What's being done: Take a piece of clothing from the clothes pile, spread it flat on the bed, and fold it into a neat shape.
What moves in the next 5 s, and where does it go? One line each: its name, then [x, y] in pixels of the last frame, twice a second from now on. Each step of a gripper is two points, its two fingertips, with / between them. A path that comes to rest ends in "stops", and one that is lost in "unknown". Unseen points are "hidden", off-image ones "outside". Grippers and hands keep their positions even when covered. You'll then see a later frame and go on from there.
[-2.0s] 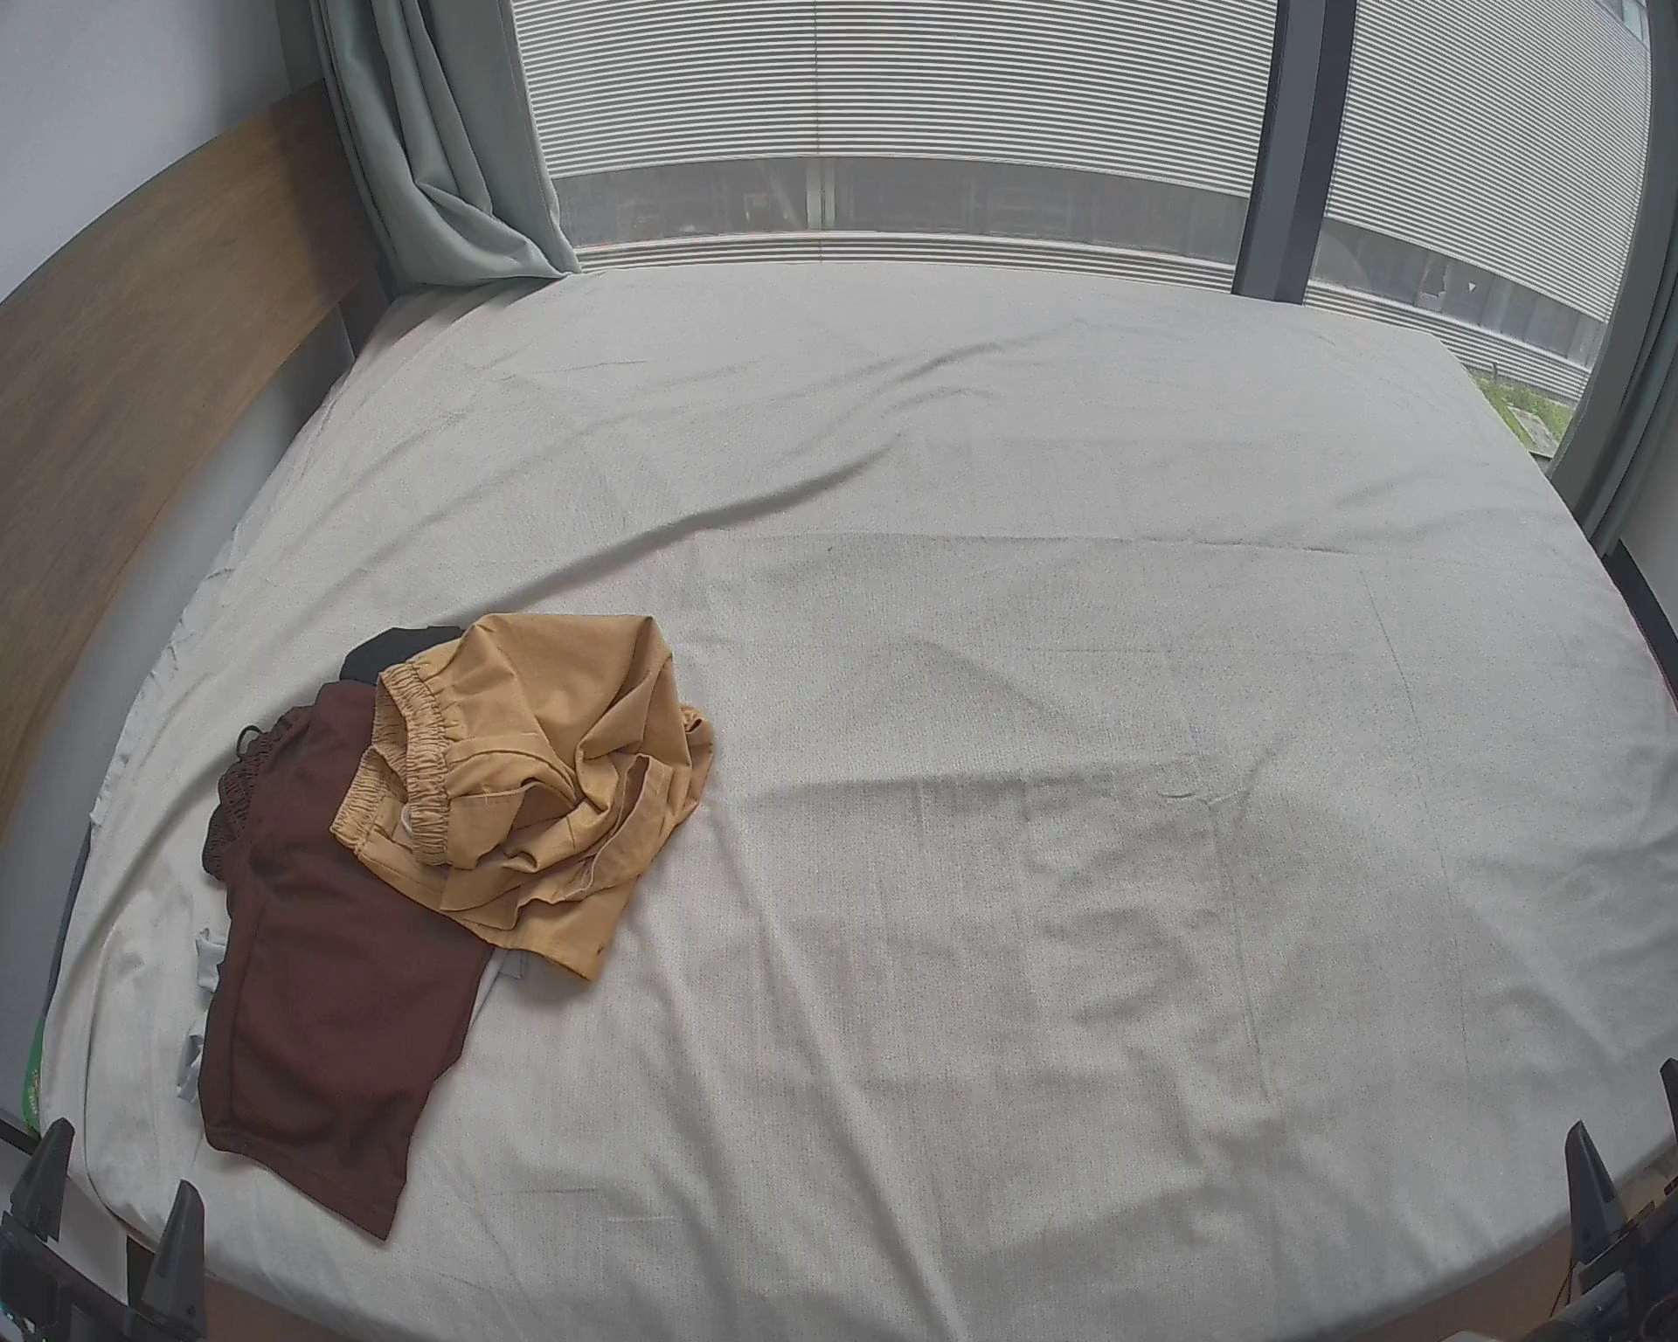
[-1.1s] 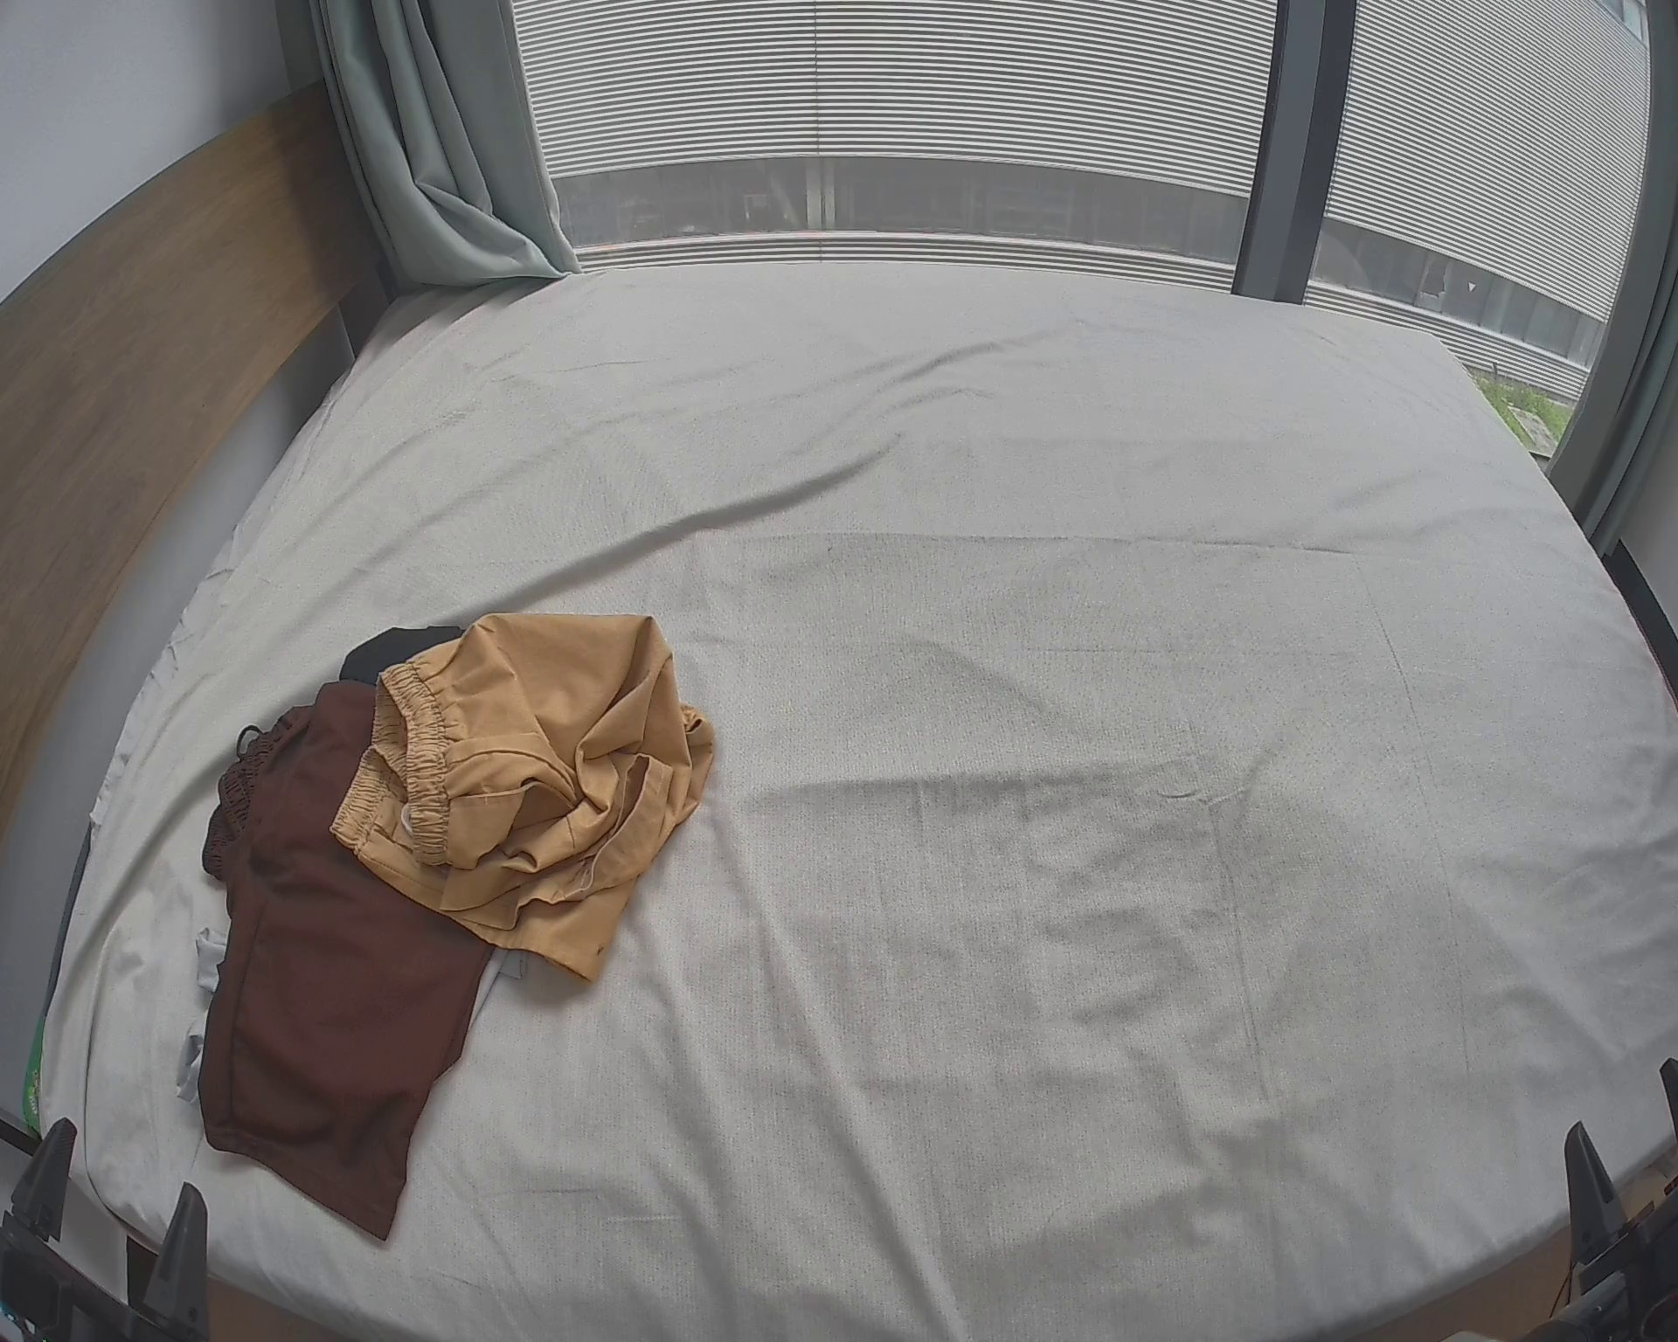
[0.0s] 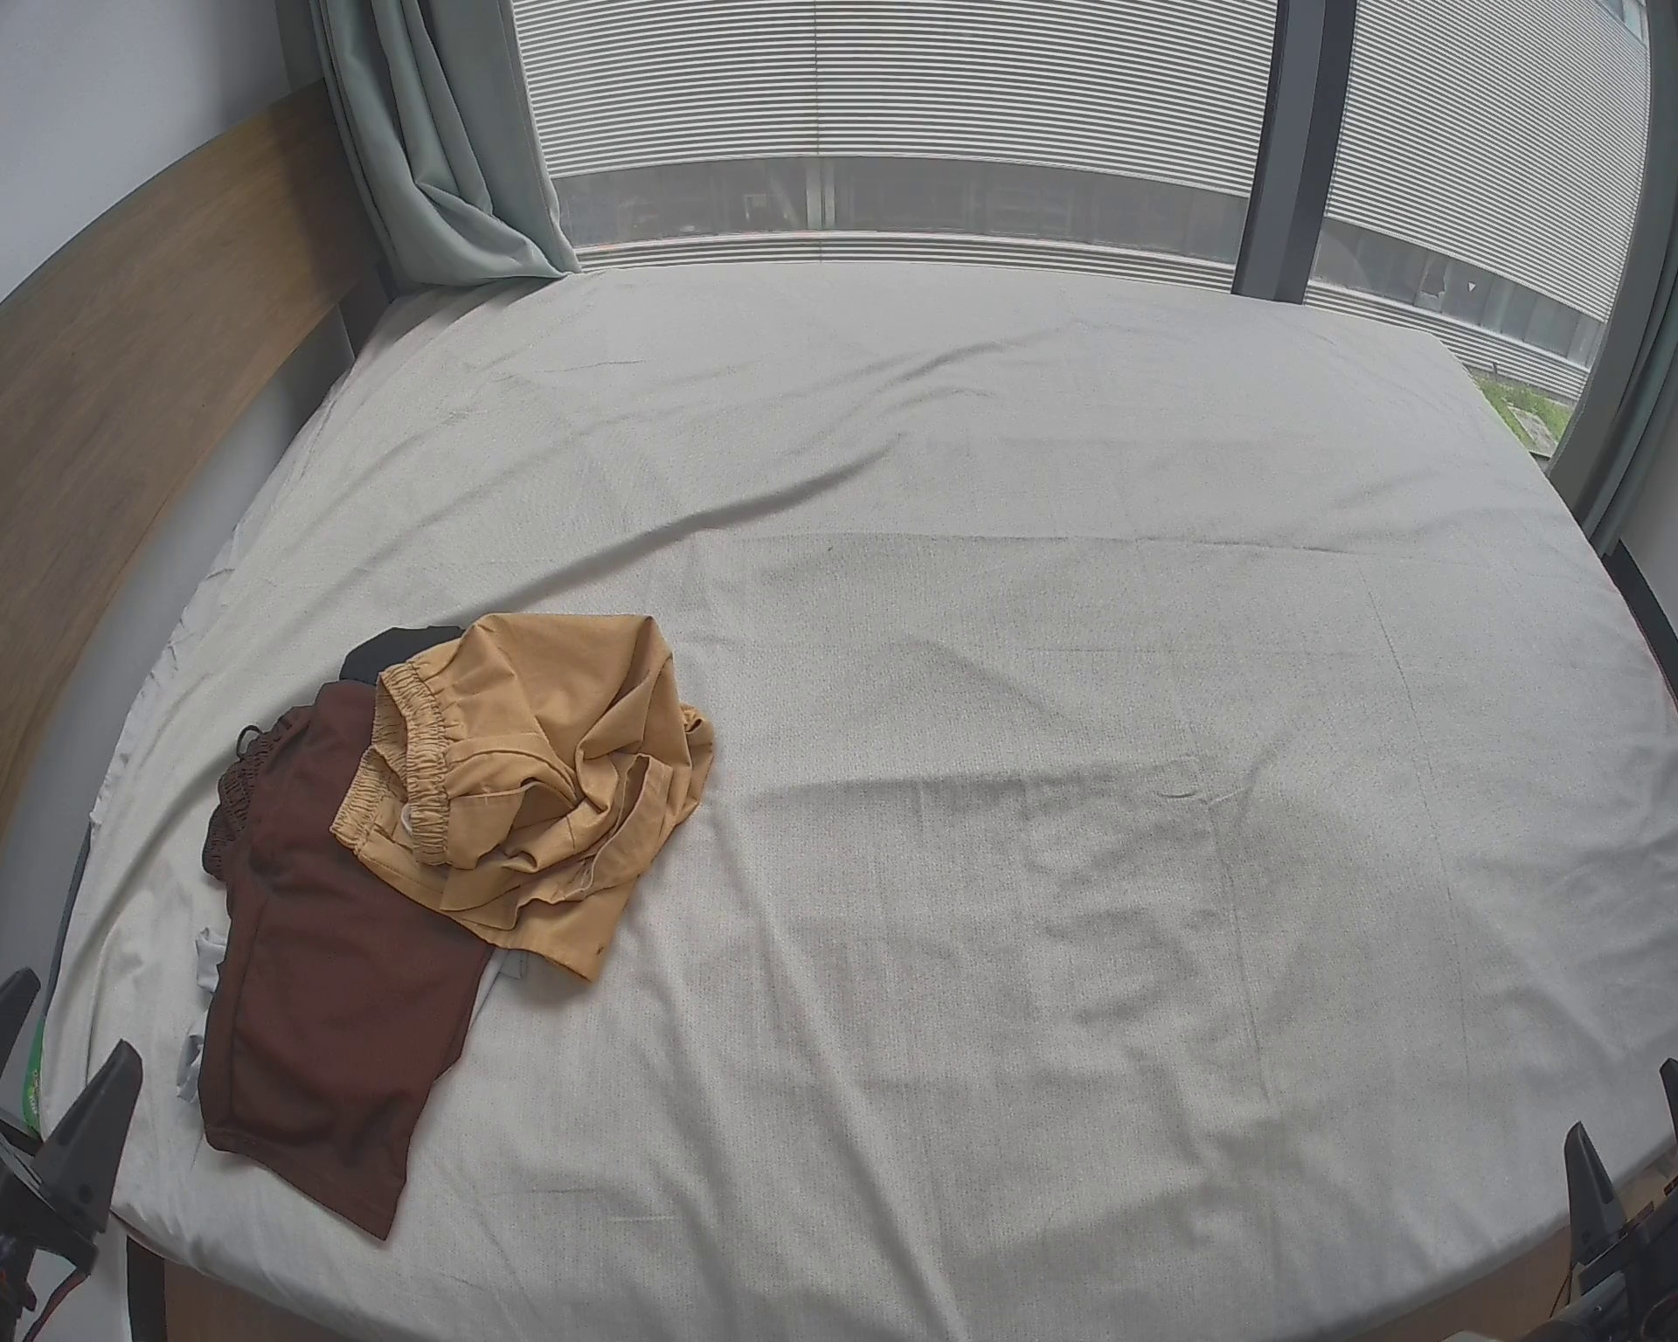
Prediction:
robot's left gripper: [38, 978]/[131, 1052] [103, 940]/[182, 989] [168, 882]/[260, 905] [231, 864]/[325, 873] [268, 862]/[363, 857] [303, 829]/[395, 818] [334, 846]/[415, 832] [351, 817]/[424, 807] [391, 814]/[453, 797] [427, 798]/[486, 776] [457, 798]/[517, 782]

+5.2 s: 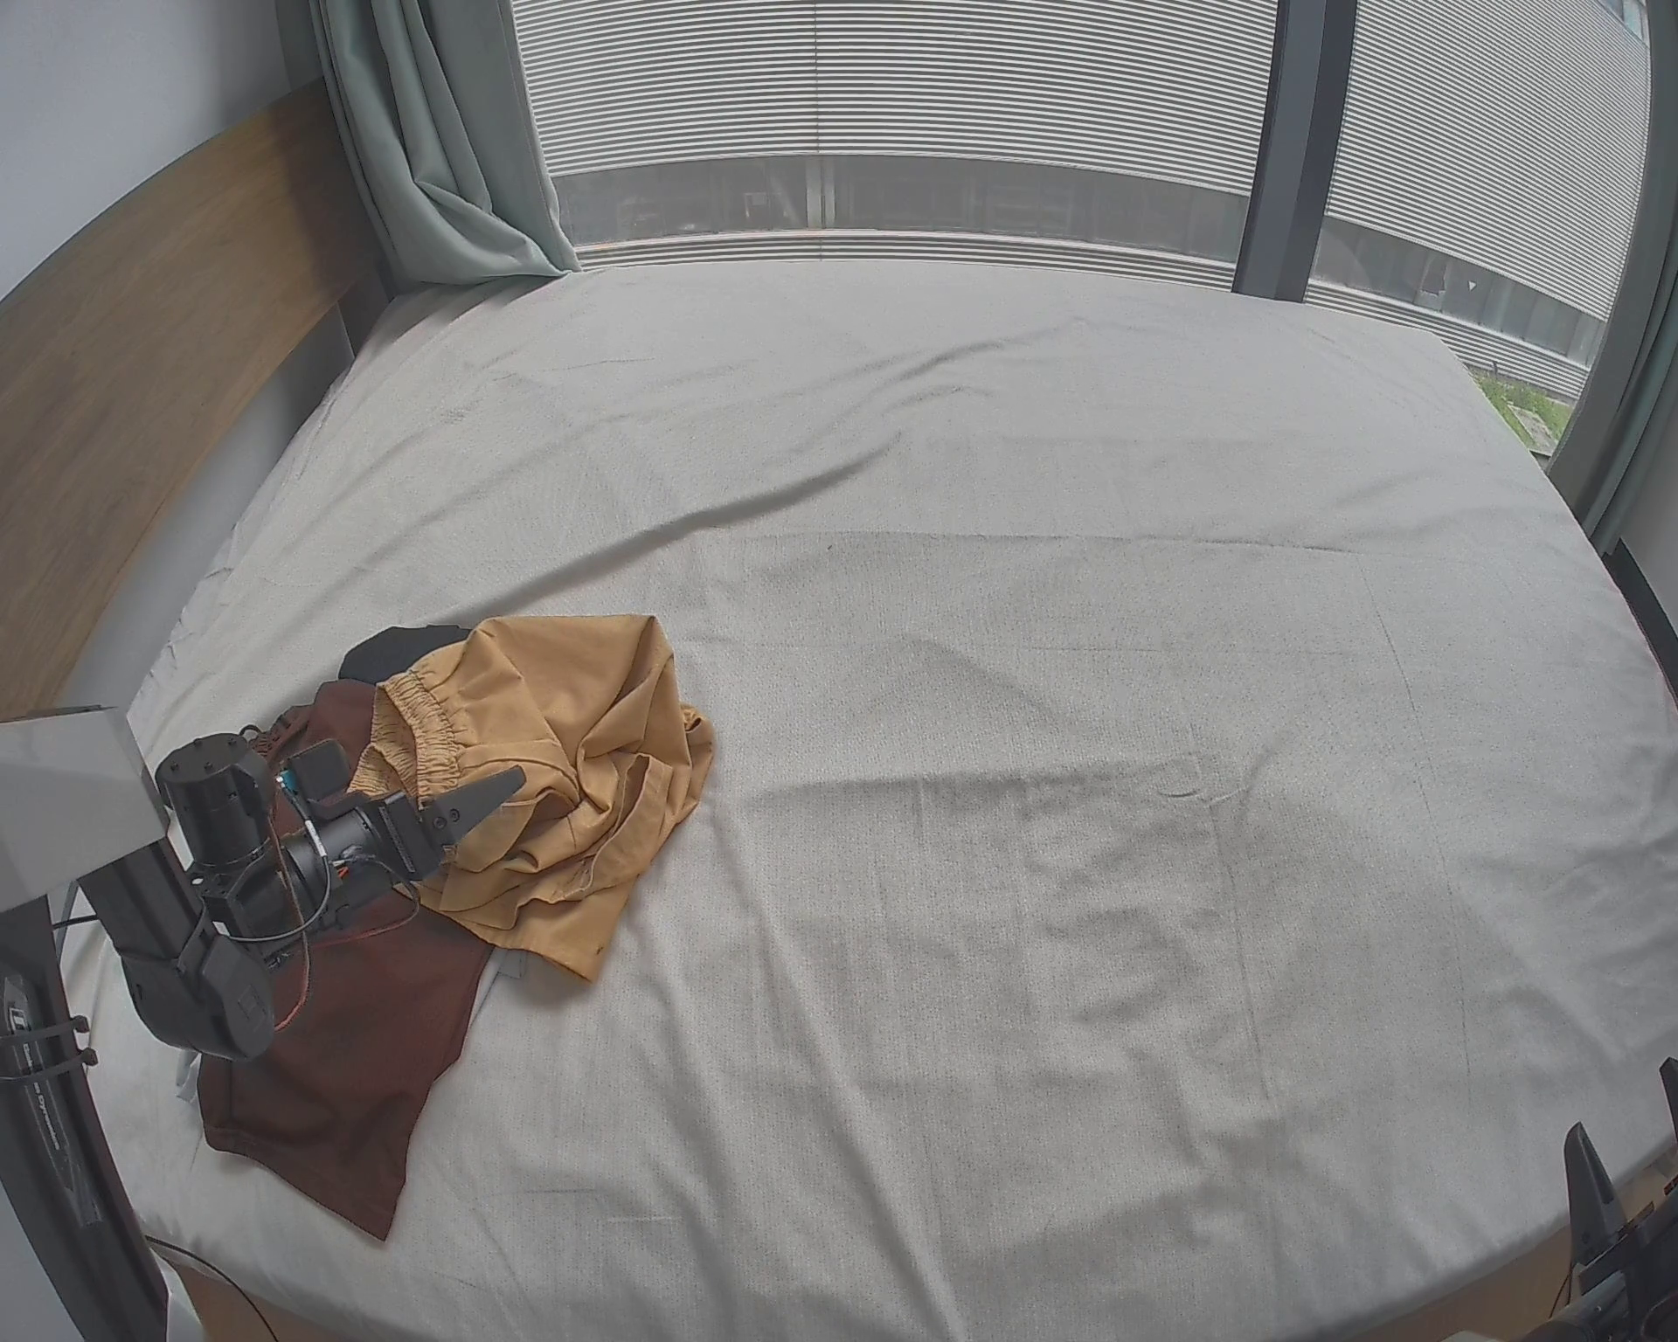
tan drawstring shorts: [537, 784] [539, 787] [542, 786] [543, 781] [543, 776] [544, 772] [561, 771] [601, 777] [662, 795] [731, 818] [807, 845]
robot's left gripper: [461, 792]/[521, 780] [494, 800]/[497, 800] [478, 783]/[481, 781] [438, 731]/[441, 728] [445, 707]/[448, 704] [446, 673]/[448, 668] [486, 650]/[487, 644] [563, 643]/[564, 636] [699, 678]/[701, 670] [834, 740]/[837, 734] [954, 750]/[959, 744]

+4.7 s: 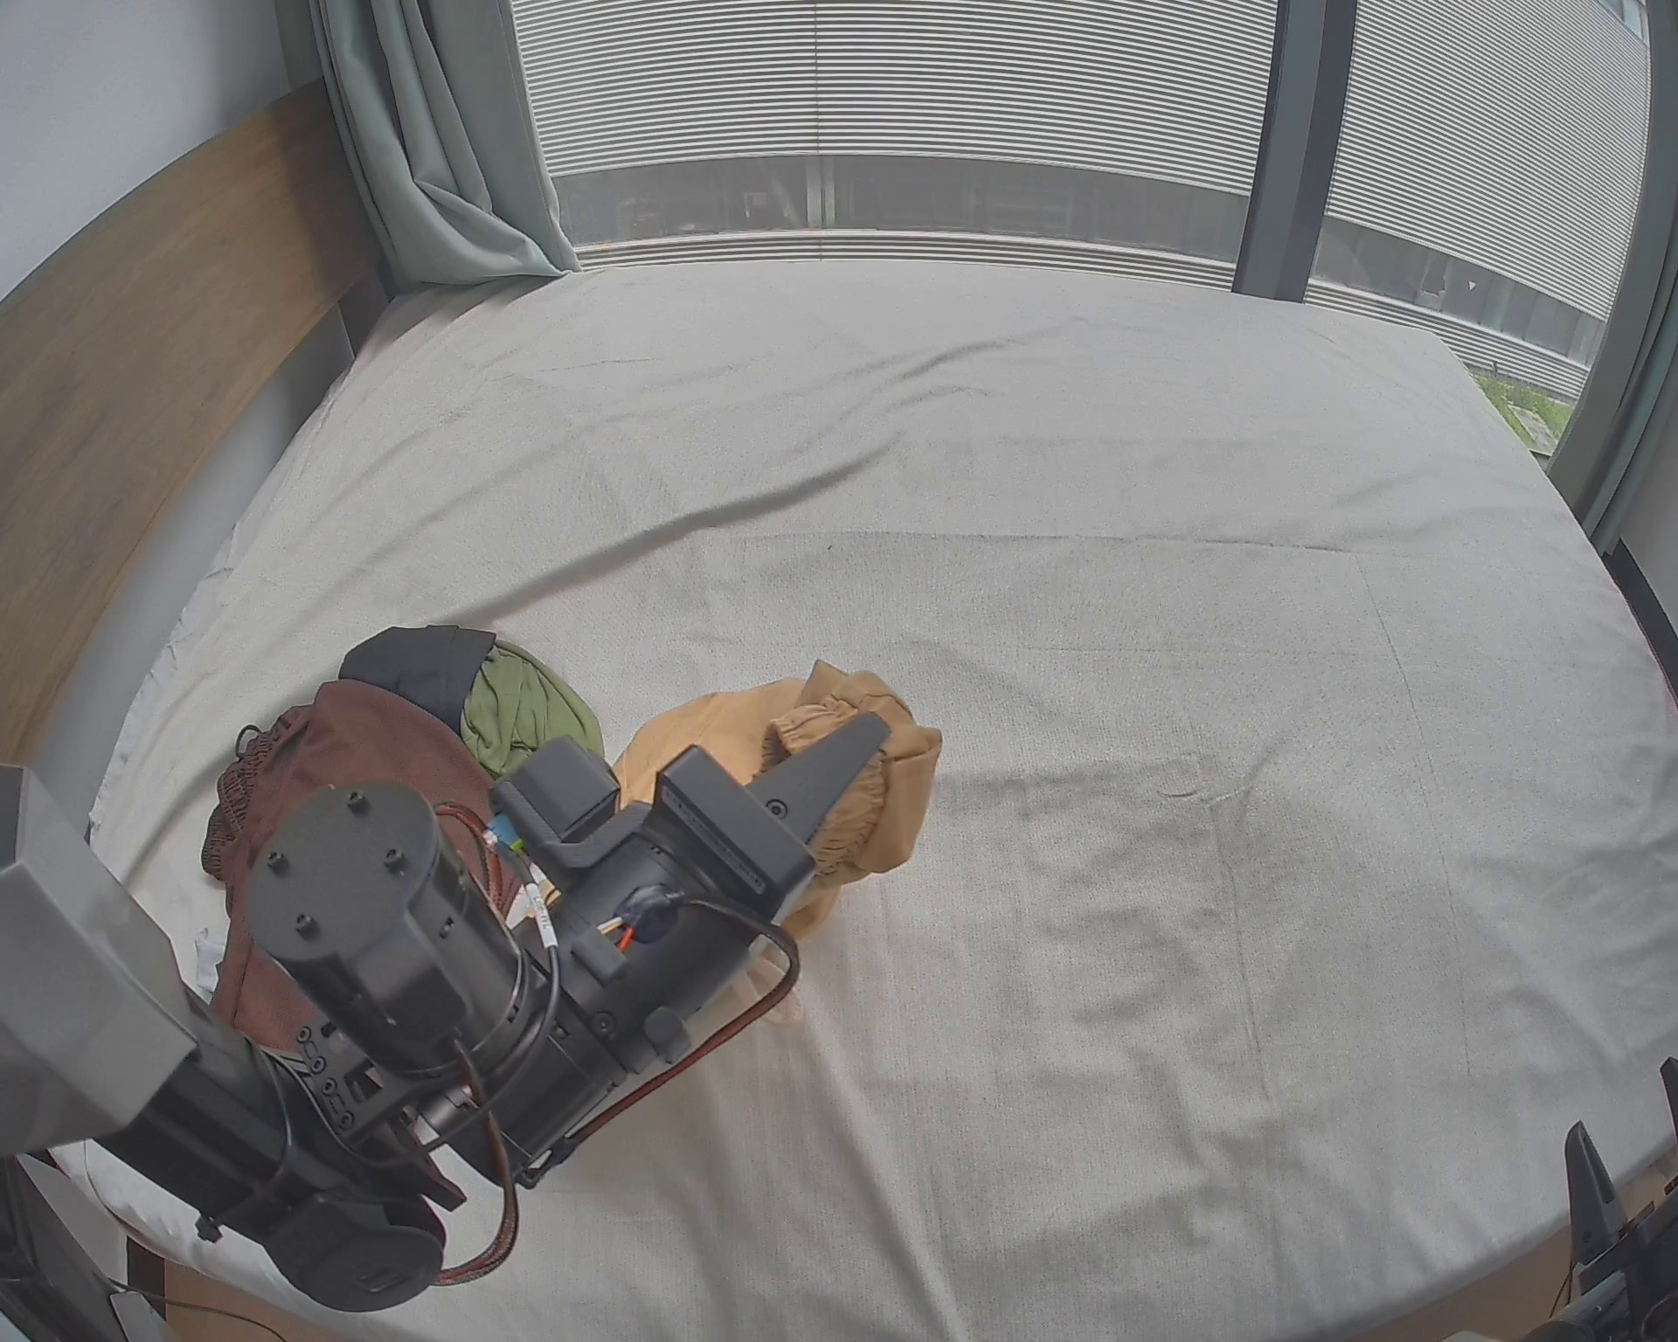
tan drawstring shorts: [760, 826] [843, 862] [943, 912] [1042, 949] [1181, 915] [1186, 898] [1113, 917] [1056, 908] [975, 913] [926, 929] [909, 939]
robot's left gripper: [872, 739]/[876, 733] [1009, 763]/[1014, 757] [1194, 785]/[1201, 780] [1350, 739]/[1357, 734] [1487, 574]/[1494, 566] [1383, 534]/[1389, 525] [1058, 719]/[1064, 714] [903, 698]/[908, 694] [770, 693]/[775, 691] [660, 746]/[665, 746] [604, 793]/[609, 793]

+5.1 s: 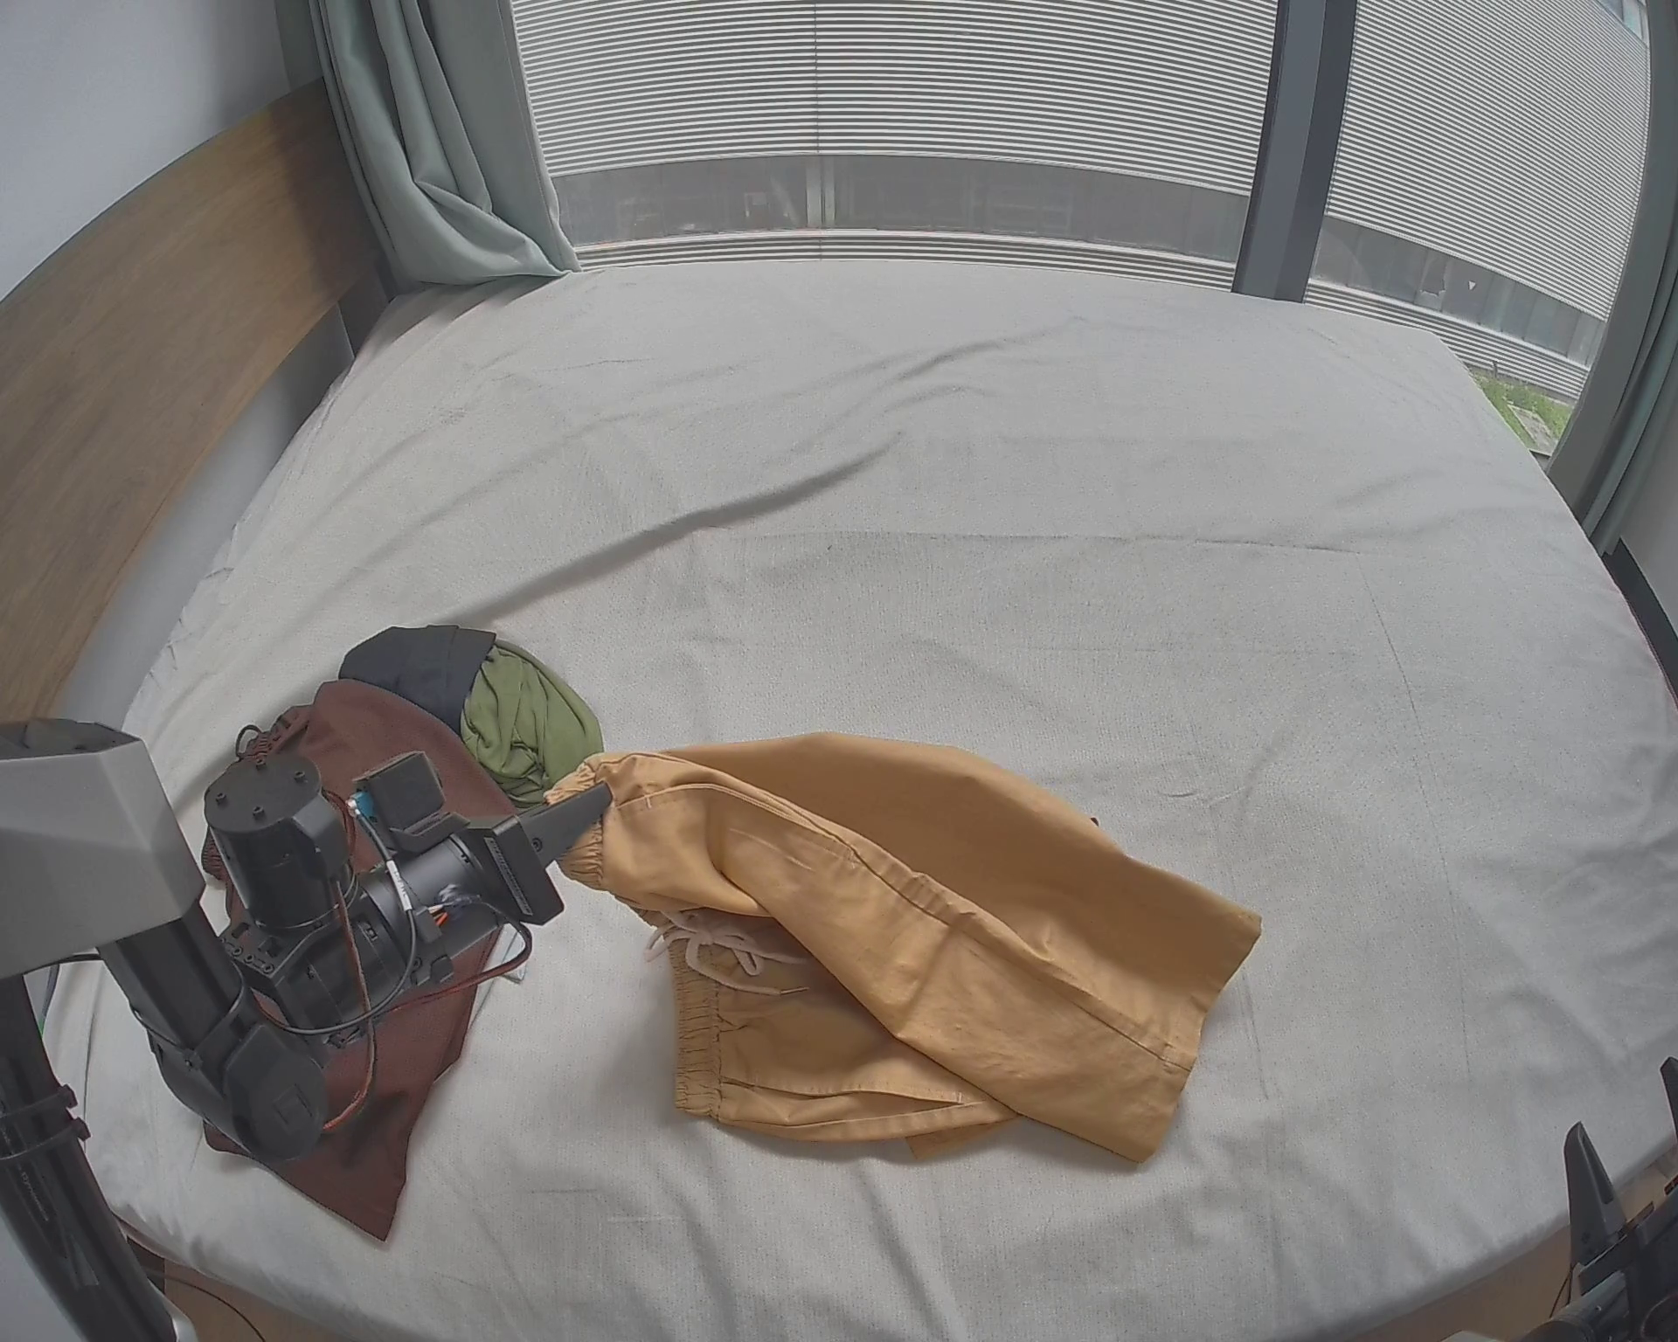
robot's right gripper: [1577, 1126]/[1667, 1062] [1577, 1126]/[1667, 1062] [1577, 1127]/[1668, 1055] outside [1497, 1048]/[1554, 965] [1383, 1110]/[1442, 1012] [1333, 1108]/[1389, 1029] [1267, 1115]/[1328, 1062] [1216, 1097]/[1275, 1064] [1165, 1088]/[1227, 1063] [1140, 1100]/[1203, 1083]

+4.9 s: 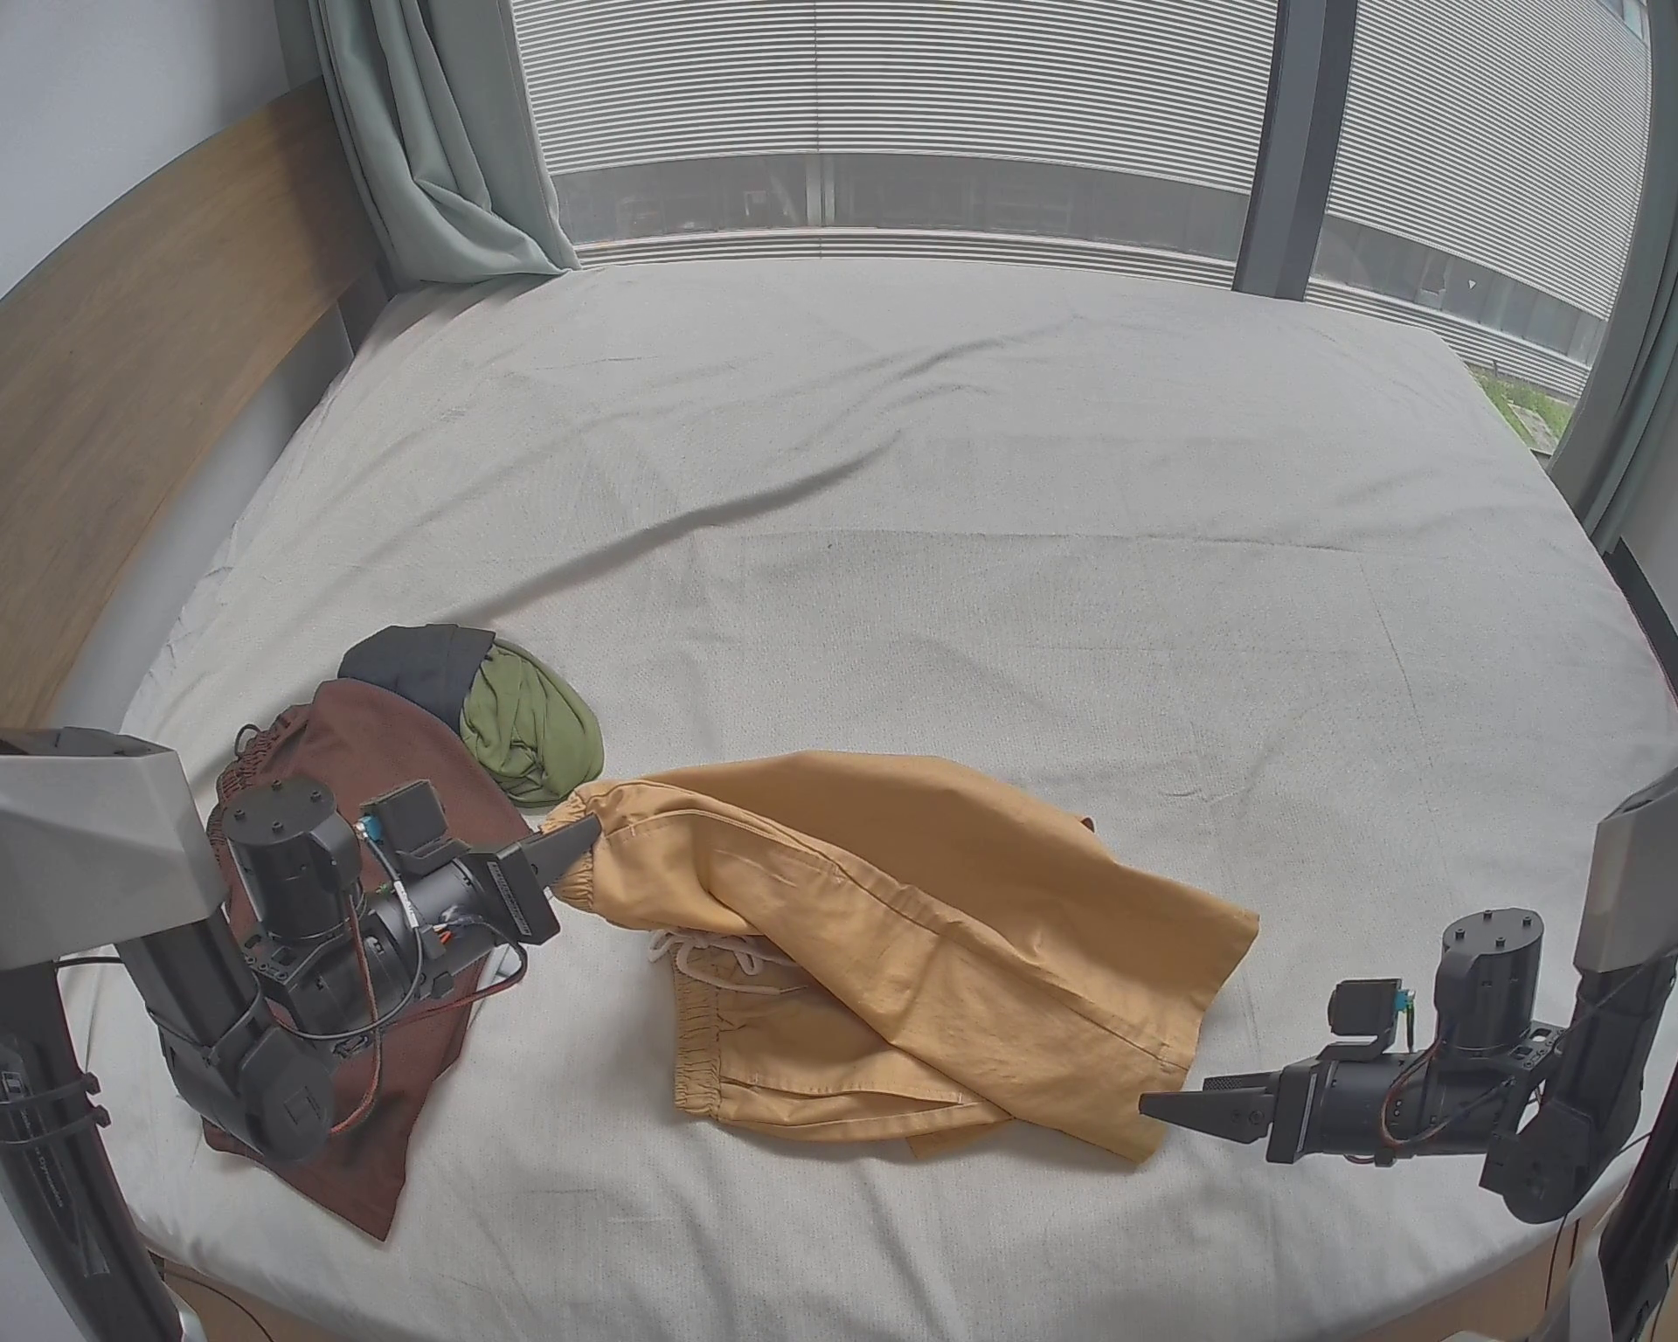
robot's right gripper: [1144, 1097]/[1207, 1080] [1133, 1109]/[1199, 1100] [1116, 1072]/[1178, 1079] [1119, 1040]/[1178, 1048] [1123, 1013]/[1178, 1025] [1134, 1001]/[1187, 1012] [1139, 1000]/[1191, 1010] [1129, 1018]/[1184, 1027] [1095, 1019]/[1156, 1032] [1070, 1005]/[1131, 1024] [1116, 994]/[1120, 995]

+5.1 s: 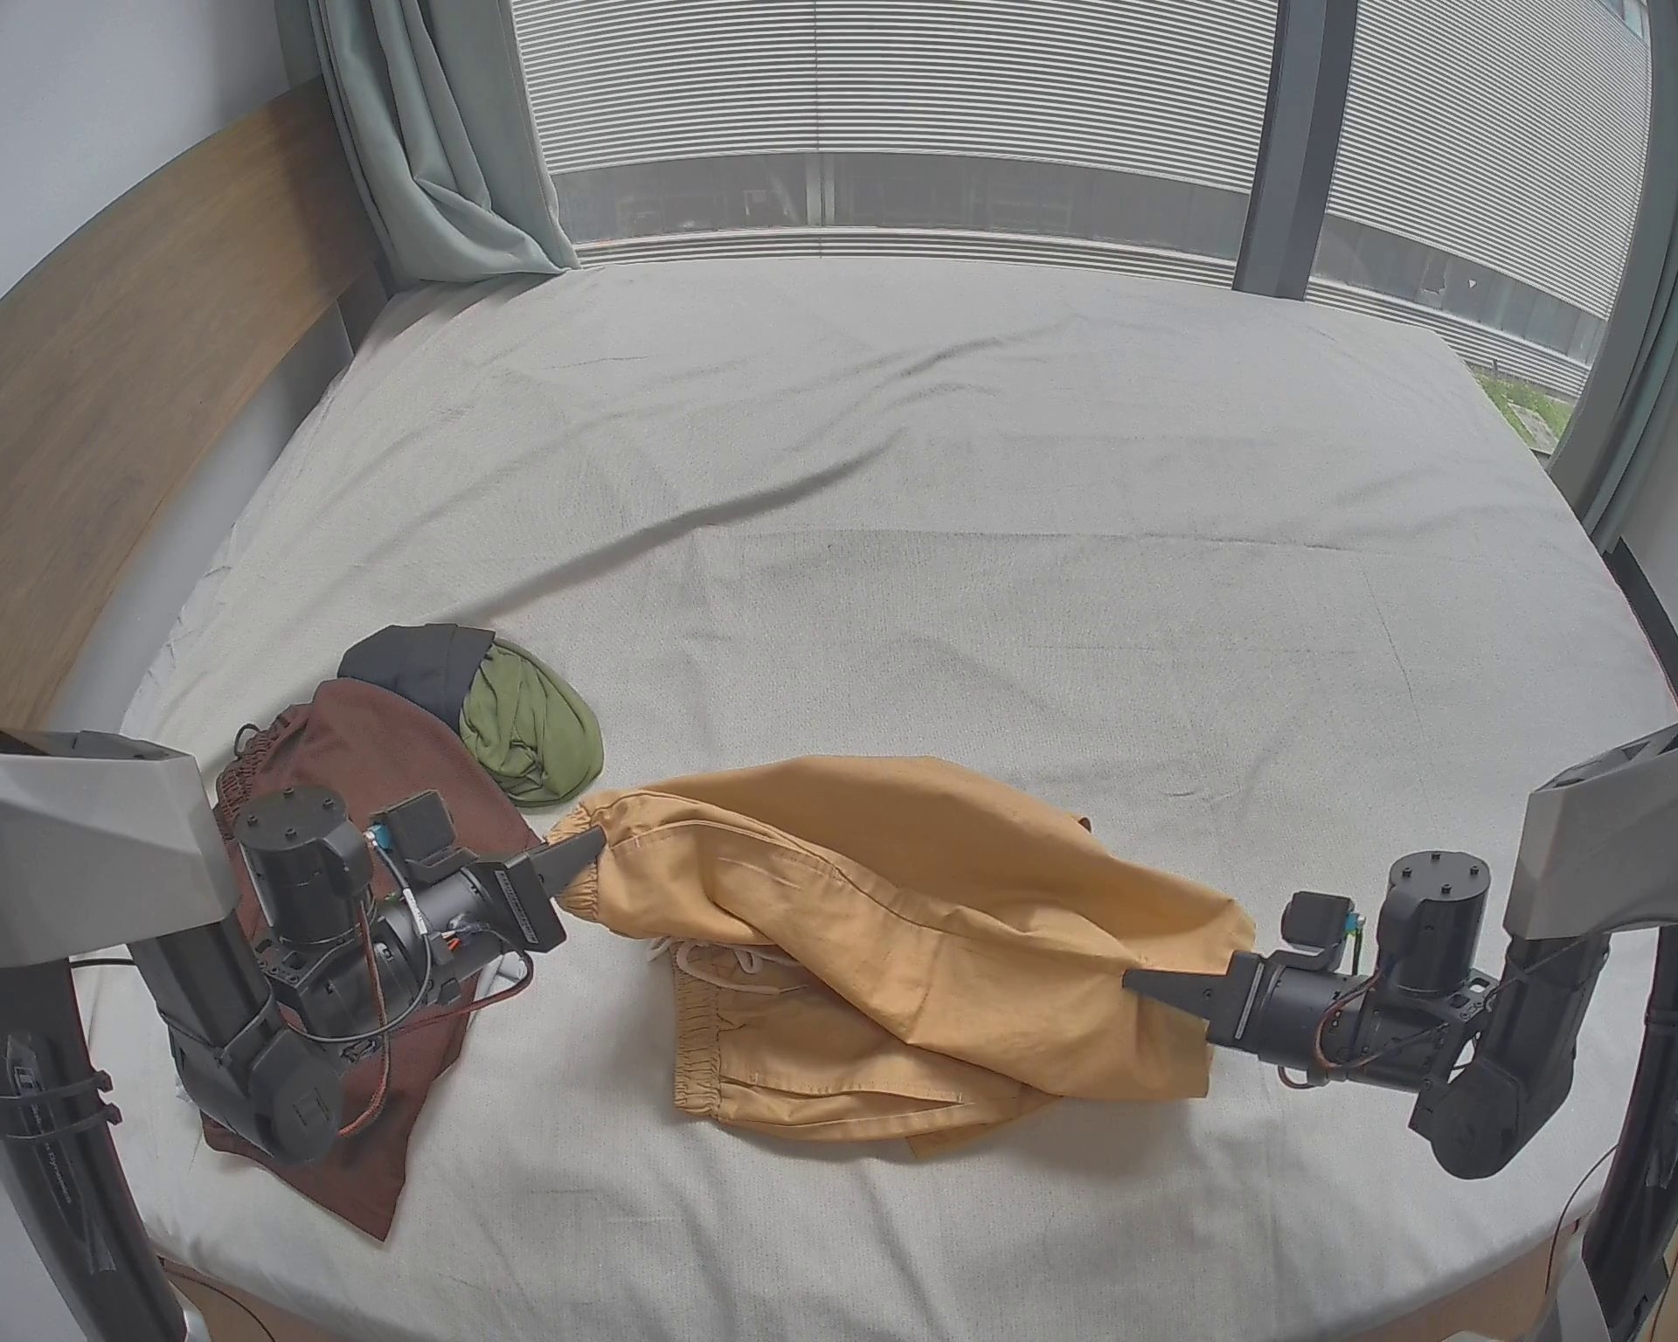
tan drawstring shorts: [907, 946] [905, 938] [901, 946] [899, 946] [896, 943] [881, 928] [859, 908] [839, 887] [826, 864] [820, 851] [823, 847]
robot's left gripper: [596, 839]/[601, 839] [570, 820]/[575, 820] [577, 828]/[582, 828] [578, 828]/[583, 828] [573, 825]/[578, 825] [560, 788]/[565, 788] [536, 733]/[540, 732] [492, 687]/[495, 685] [455, 675]/[457, 674] [432, 665]/[435, 663] [423, 658]/[426, 656]
robot's right gripper: [1128, 973]/[1132, 974] [1193, 893]/[1195, 894] [1132, 926]/[1174, 948] [1087, 965]/[1136, 981] [1116, 974]/[1120, 976] [1139, 923]/[1141, 924] [1165, 863]/[1166, 864] [1179, 817]/[1180, 818] [1183, 769]/[1184, 769] [1194, 740]/[1196, 741] [1223, 713]/[1224, 714]

